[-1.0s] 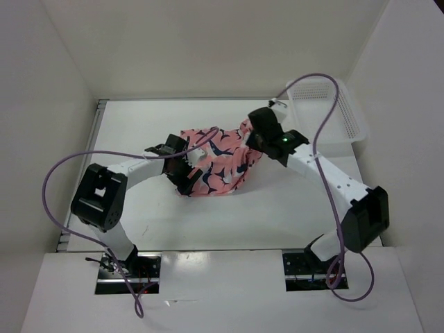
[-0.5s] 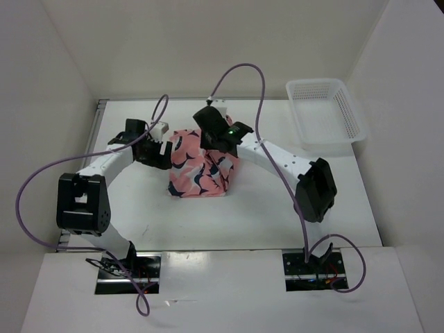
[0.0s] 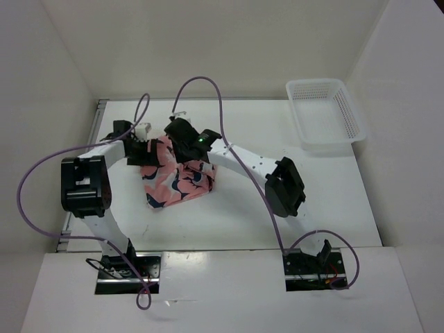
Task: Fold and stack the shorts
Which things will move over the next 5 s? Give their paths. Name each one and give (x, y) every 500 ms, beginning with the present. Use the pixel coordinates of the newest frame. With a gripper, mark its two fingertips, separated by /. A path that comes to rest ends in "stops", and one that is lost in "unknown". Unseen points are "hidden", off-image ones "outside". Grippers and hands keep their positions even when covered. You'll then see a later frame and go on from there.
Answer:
pink shark-print shorts: (178, 173) (182, 169) (212, 166) (220, 176) (209, 175) (203, 175) (203, 174) (203, 172) (202, 168) (200, 164) (199, 163)
robot's left gripper: (144, 164)/(159, 164) (140, 152)/(156, 155) (167, 146)/(181, 152) (193, 151)/(204, 158) (193, 149)/(200, 152) (181, 145)/(194, 149) (146, 117)/(163, 120) (185, 160)/(193, 164) (182, 177)/(191, 181) (182, 176)/(193, 180) (182, 154)/(196, 160)
robot's right gripper: (181, 157)/(181, 157) (214, 154)/(214, 154) (262, 143)/(262, 143) (227, 157)/(227, 157) (192, 166)/(192, 166) (170, 174)/(187, 164) (186, 148)/(190, 146) (227, 165)/(227, 165) (229, 160)/(229, 160) (232, 145)/(232, 145) (240, 127)/(240, 127)

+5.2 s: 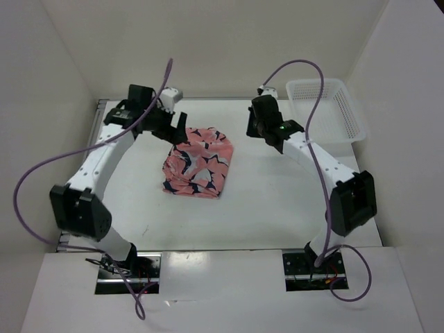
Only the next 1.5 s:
robot's left gripper: (168, 130)/(186, 139) (75, 170)/(102, 160) (59, 186)/(85, 171) (56, 187)/(82, 170)
robot's right gripper: (249, 128)/(251, 128) (269, 146)/(293, 151) (279, 155)/(303, 162) (280, 157)/(303, 165)

